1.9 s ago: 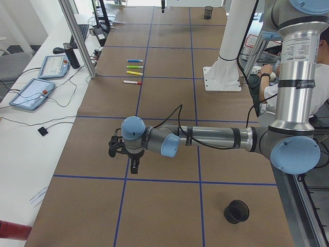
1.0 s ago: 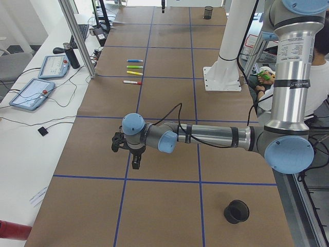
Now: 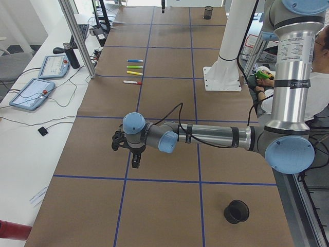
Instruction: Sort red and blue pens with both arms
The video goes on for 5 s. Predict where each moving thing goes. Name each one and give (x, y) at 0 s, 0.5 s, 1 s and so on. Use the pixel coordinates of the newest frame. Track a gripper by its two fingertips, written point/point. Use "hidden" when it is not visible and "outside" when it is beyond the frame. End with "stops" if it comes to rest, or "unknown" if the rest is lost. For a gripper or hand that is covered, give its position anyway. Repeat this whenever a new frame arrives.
robot's left gripper: (137, 164)/(140, 148) (137, 164)/(140, 148) (137, 164)/(140, 148) (137, 163)/(140, 147) (139, 165)/(142, 148) (141, 168)/(144, 152) (142, 171)/(145, 154) stops
robot's right gripper: (162, 15)/(162, 12) (162, 15)/(162, 12) (162, 15)/(162, 12) (162, 15)/(162, 12) (162, 18)/(161, 15) (159, 22)/(158, 19) (155, 32)/(154, 29) (149, 48)/(149, 43) (141, 56)/(142, 51) (139, 60)/(142, 54) (138, 62)/(140, 57)

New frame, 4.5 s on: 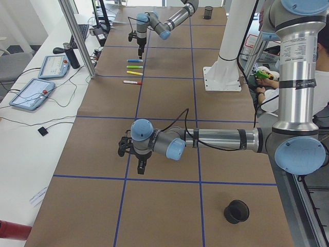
blue pen: (135, 61) (135, 61) (135, 61) (135, 61) (135, 60) (136, 56) (139, 49) (143, 42) (147, 34) (151, 29) (154, 24)
robot's left gripper: (142, 171)/(146, 154) (142, 171)/(146, 154) (142, 170)/(145, 153) (142, 169)/(145, 153) (141, 169)/(145, 152) (137, 159)/(140, 143) (131, 139)/(134, 124) (129, 119)/(133, 107) (131, 104)/(135, 94) (133, 92)/(136, 83) (133, 86)/(136, 79)
robot's right gripper: (139, 59)/(142, 54) (138, 62)/(140, 57) (137, 64)/(139, 59) (137, 64)/(139, 61) (138, 63)/(138, 62) (137, 59)/(138, 58) (141, 52)/(142, 51) (146, 44)/(146, 43) (150, 36)/(151, 35) (155, 29)/(155, 28) (157, 26)/(158, 26)

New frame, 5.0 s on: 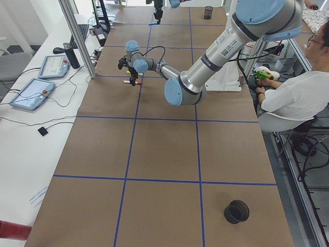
blue pen: (154, 24) (155, 24) (156, 24) (157, 24) (157, 24) (157, 23) (158, 23) (162, 22) (166, 21) stops
white pen with red cap: (133, 82) (133, 82) (133, 82) (133, 82) (133, 83) (133, 85) (134, 90) (137, 101) (139, 112) hidden hidden
robot's left gripper: (134, 86)/(136, 79) (136, 85)/(138, 79) (136, 85)/(139, 80) (137, 86)/(139, 81) (138, 86)/(140, 83) (138, 84)/(138, 82) (141, 92)/(142, 90) (146, 106)/(146, 104) (149, 113)/(149, 111) (158, 128)/(157, 125) (158, 150)/(157, 147)
robot's right gripper: (157, 26)/(158, 25) (159, 26)/(160, 25) (160, 26)/(160, 25) (160, 26)/(161, 25) (160, 26)/(161, 25) (160, 26)/(161, 25) (161, 25)/(162, 25) (167, 24)/(167, 23) (170, 22)/(171, 22) stops

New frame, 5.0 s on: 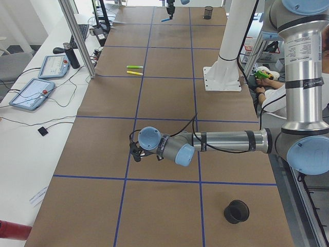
white pen with red cap: hidden hidden hidden (162, 200) (191, 198) (217, 197) (239, 195) (243, 198) (246, 201) (249, 203) hidden
robot's left gripper: (157, 152)/(156, 149) (148, 170)/(148, 167) (154, 193)/(154, 190) (174, 203)/(174, 199) (200, 198)/(199, 194) (228, 190)/(225, 187) (246, 188)/(243, 185) (252, 190)/(249, 187) (256, 193)/(253, 190) (257, 201)/(253, 198) (255, 205)/(247, 197)

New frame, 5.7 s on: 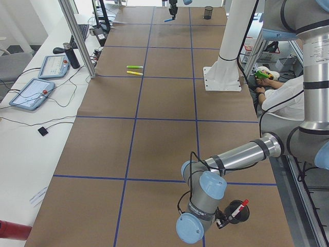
blue pen: (170, 20) (175, 19) (177, 18) (176, 14) (178, 11) (181, 7) (188, 5) (195, 3) (200, 3) (205, 3) (209, 3)
robot's left gripper: (227, 212)/(214, 193) (200, 214)/(193, 194) (175, 203)/(169, 183) (154, 194)/(152, 173) (138, 184)/(138, 164) (134, 181)/(135, 161) (135, 180)/(136, 160) (136, 179)/(137, 160) (137, 178)/(138, 158) (139, 173)/(139, 155) (138, 171)/(138, 152)
robot's right gripper: (172, 22)/(173, 22) (177, 21)/(177, 21) (180, 21)/(181, 20) (177, 17)/(177, 17) (178, 15)/(179, 14) (183, 11)/(183, 10) (187, 9)/(187, 8) (195, 7)/(196, 6) (204, 1)/outside outside (213, 1)/(213, 1)

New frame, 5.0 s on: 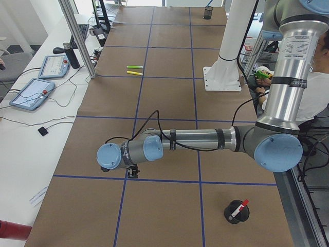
blue pen: (210, 3) (209, 6) (208, 8) (208, 11) stops
robot's left gripper: (138, 170)/(138, 152) (138, 170)/(137, 151) (138, 171)/(137, 152) (138, 171)/(138, 152) (138, 171)/(138, 152) (138, 171)/(138, 153) (139, 173)/(139, 154) (137, 171)/(137, 153) (130, 167)/(132, 148) (124, 164)/(130, 145) (130, 170)/(136, 152)
robot's right gripper: (213, 1)/(213, 1) (214, 2)/(214, 2) (213, 3)/(214, 3) (212, 3)/(213, 2) (204, 3)/(205, 1) (196, 4)/(197, 2) (189, 5)/(190, 2) (175, 3)/outside (161, 9)/(162, 6) (156, 13)/(157, 10) (155, 11)/(156, 8)

